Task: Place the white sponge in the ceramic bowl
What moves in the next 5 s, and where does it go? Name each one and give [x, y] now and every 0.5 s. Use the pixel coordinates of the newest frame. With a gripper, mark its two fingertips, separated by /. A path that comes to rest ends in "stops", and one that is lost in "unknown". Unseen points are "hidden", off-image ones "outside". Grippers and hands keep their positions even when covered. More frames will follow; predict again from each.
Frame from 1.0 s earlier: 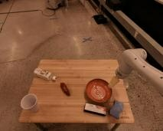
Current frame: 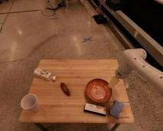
blue sponge: [117, 109] [117, 109] [117, 109] [117, 109] [117, 109] [117, 110] [117, 110] [117, 110] [117, 110] [117, 108] [113, 102]
robot's right gripper: [119, 78]/[109, 87] [119, 78]/[109, 87] [119, 78]/[109, 87] [126, 86]/[114, 93] [131, 93]/[117, 98] [129, 102]/[113, 105] [125, 102]/[109, 106] [124, 104]/[108, 107] [121, 104]/[111, 106] [117, 102]/[116, 102] [117, 92]/[116, 93]

